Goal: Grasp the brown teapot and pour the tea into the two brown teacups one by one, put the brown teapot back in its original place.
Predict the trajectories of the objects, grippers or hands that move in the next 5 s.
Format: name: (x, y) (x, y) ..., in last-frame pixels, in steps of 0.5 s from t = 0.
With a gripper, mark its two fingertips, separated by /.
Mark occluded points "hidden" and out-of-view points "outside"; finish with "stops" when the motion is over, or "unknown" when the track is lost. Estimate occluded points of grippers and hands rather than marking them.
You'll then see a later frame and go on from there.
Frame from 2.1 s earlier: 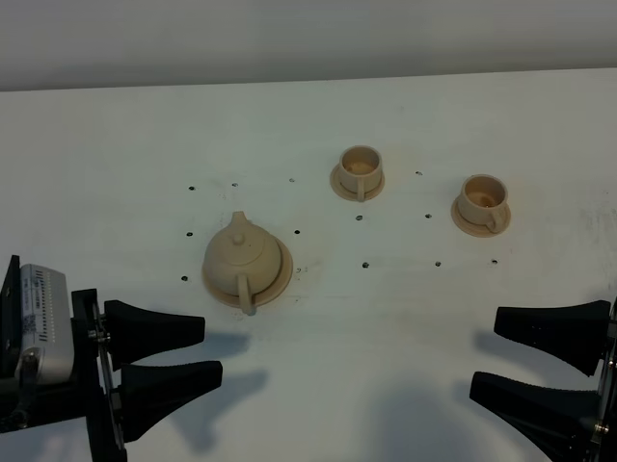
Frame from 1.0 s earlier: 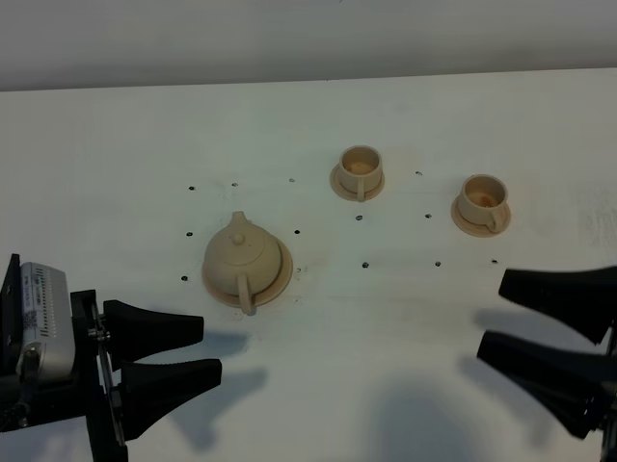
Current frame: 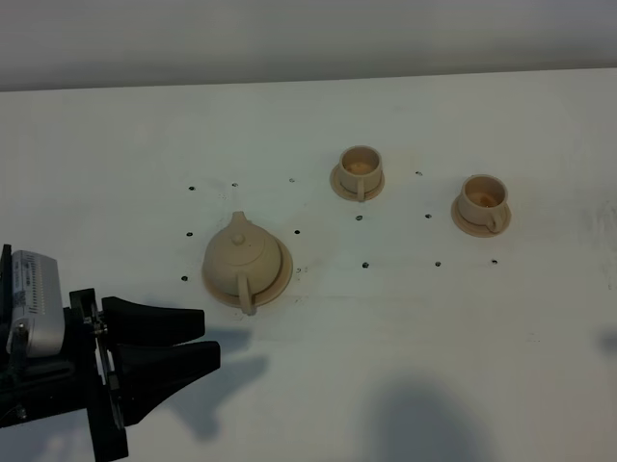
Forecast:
left gripper: (204, 322)/(220, 354) (204, 320)/(219, 351) (204, 318)/(219, 349) (203, 316)/(219, 345) (202, 312)/(219, 342) (202, 312)/(219, 341) (177, 263)/(197, 287) (143, 213)/(162, 229) (103, 210)/(115, 214) (118, 224)/(162, 224) (162, 241)/(189, 248)

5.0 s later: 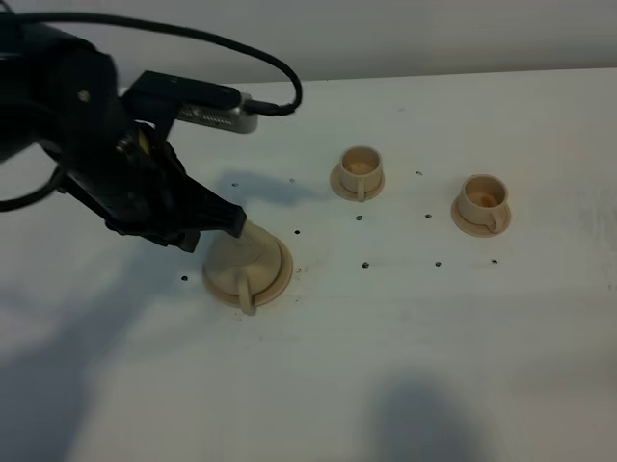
left gripper: (162, 241)/(189, 248) (198, 261)/(226, 268) (208, 279)/(237, 286) (212, 287)/(241, 293) (215, 295)/(245, 301) (220, 297)/(250, 302) (224, 297)/(255, 301) (226, 298)/(255, 303) (228, 301)/(254, 305) (230, 299)/(252, 303) (233, 297)/(250, 301)

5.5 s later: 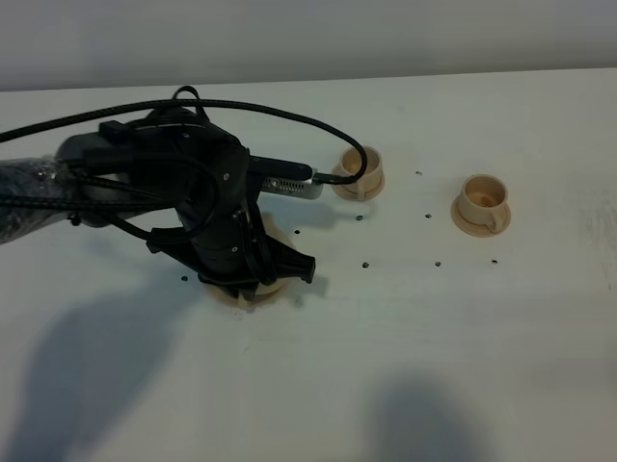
brown teapot: (255, 258) (251, 236) (259, 223) (283, 223) (316, 194) (363, 174) (413, 167) (426, 163) (427, 152) (432, 140) (435, 132)
left gripper: (235, 295)/(249, 298) (226, 275)/(239, 278) (222, 252)/(230, 259) (239, 223)/(242, 233) (272, 192)/(274, 202) (320, 172)/(322, 182) (371, 166)/(373, 175) (384, 161)/(386, 171) (386, 147)/(388, 156) (392, 131)/(392, 141) (394, 122)/(394, 131)

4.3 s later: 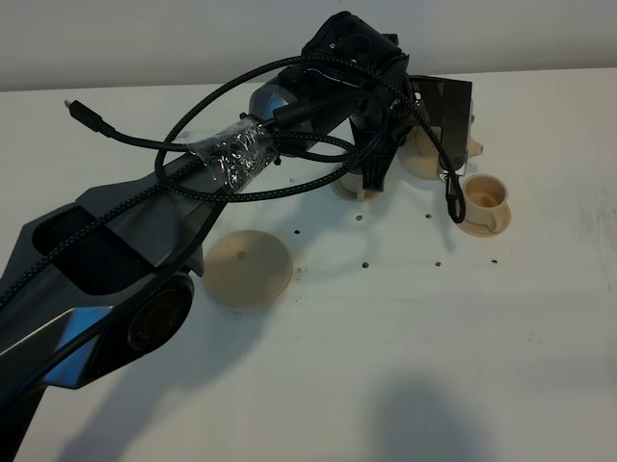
brown teapot: (431, 145) (434, 132) (435, 135) (433, 141) (437, 133) (440, 134) (452, 139) (457, 138) stops
left gripper: (390, 137)/(391, 146) (393, 122)/(393, 132) (395, 123)/(395, 133) (395, 126)/(394, 136) (400, 115)/(399, 125) (406, 113)/(403, 123) (421, 114)/(417, 123) (428, 110)/(424, 119) (427, 108)/(423, 116) stops

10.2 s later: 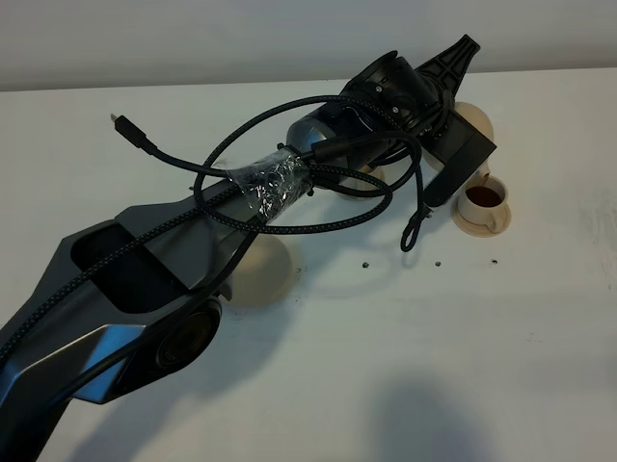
brown teapot: (458, 138) (459, 137) (462, 134) (462, 137) (462, 142) (451, 140) (418, 141) (393, 145) (387, 148) (318, 95) (301, 107)
left gripper: (434, 106)/(428, 114) (435, 105)/(429, 112) (439, 102)/(433, 110) (438, 106)/(432, 114) (433, 114)/(428, 122) (416, 119)/(413, 128) (378, 131)/(378, 140) (352, 142)/(354, 151) (345, 144)/(347, 154) (276, 88)/(278, 98) (259, 97)/(260, 106)

